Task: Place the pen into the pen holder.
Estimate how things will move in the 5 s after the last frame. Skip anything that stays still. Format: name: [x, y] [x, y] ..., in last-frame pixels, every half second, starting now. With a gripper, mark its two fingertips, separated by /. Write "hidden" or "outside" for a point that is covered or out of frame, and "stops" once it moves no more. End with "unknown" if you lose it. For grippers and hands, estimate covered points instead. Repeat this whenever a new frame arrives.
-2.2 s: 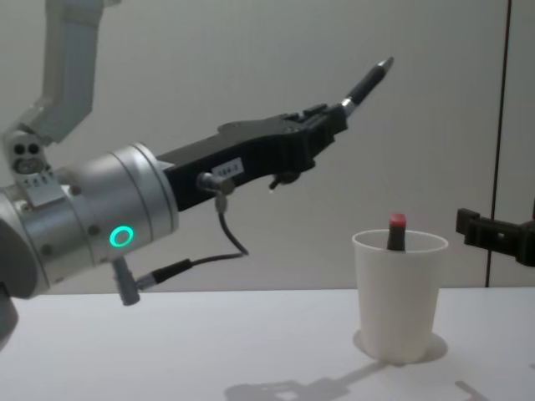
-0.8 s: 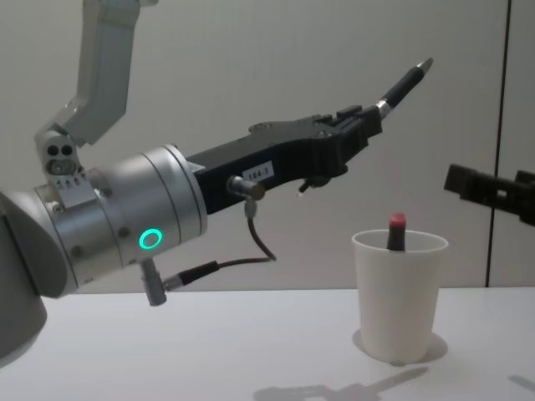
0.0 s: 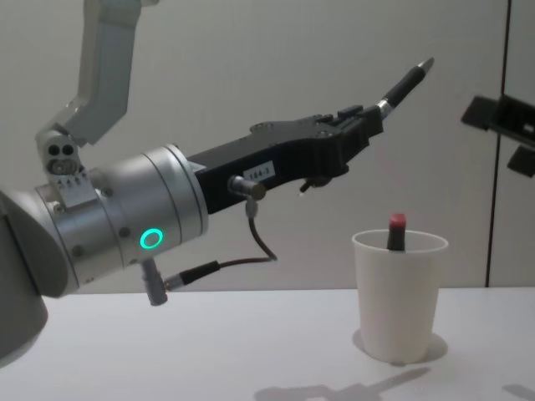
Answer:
right gripper: [472, 113]/[517, 160] [440, 94]/[481, 151] [408, 74]/[444, 142] [378, 65]/[414, 137] [363, 53]/[400, 128] [364, 39]/[401, 118] [367, 40]/[406, 117] [364, 42]/[405, 117] [367, 33]/[406, 109] [374, 38]/[412, 114] [381, 50]/[409, 106]

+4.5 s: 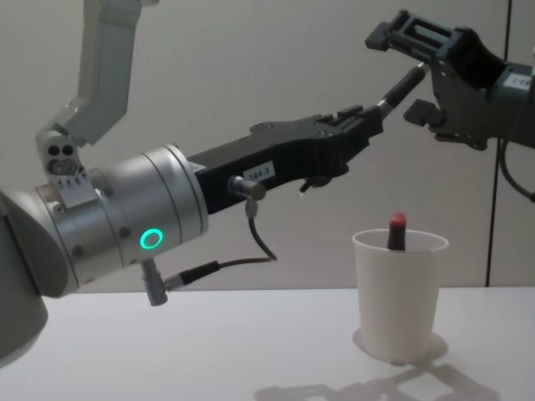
black ballpoint pen: [367, 126] [367, 126] [367, 126] [368, 127] [369, 131] [370, 134] [379, 127] [433, 84] [484, 57] [484, 90] [466, 140]
left gripper: [357, 112]/[374, 115] [357, 112]/[374, 115] [357, 112]/[374, 115] [358, 113]/[375, 116] [352, 113]/[385, 117] [339, 113]/[401, 118] [330, 114]/[410, 119] stops
right gripper: [374, 38]/[412, 114] [381, 50]/[409, 106] [387, 61]/[406, 98] [392, 68]/[403, 91] [394, 71]/[403, 89] [394, 72]/[402, 89] [402, 63]/[410, 81] [455, 13]/[464, 29] [509, 0]/[518, 0] [491, 18]/[505, 22] [463, 81]/[481, 83]

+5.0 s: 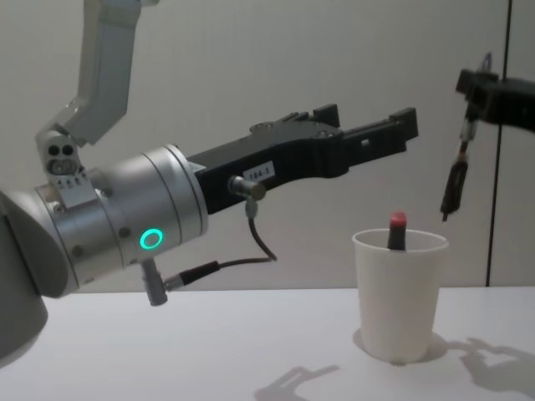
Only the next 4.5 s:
black ballpoint pen: [466, 140] [440, 199] [415, 259] [410, 274] [411, 279] [411, 284] stops
left gripper: [330, 114]/[410, 119] [330, 114]/[410, 119] [330, 114]/[410, 119] [330, 114]/[410, 119] [330, 114]/[410, 119] [330, 114]/[410, 119] [310, 130]/[388, 139] [267, 156]/[344, 173] [222, 171]/[299, 193] [189, 176]/[267, 202]
right gripper: [463, 81]/[481, 83] [433, 114]/[453, 113] [403, 148]/[424, 143] [402, 138]/[436, 136] [408, 118]/[458, 120] [415, 97]/[480, 104] [423, 125]/[490, 128] [441, 179]/[513, 173] [461, 219]/[533, 207] [463, 221]/[533, 211]

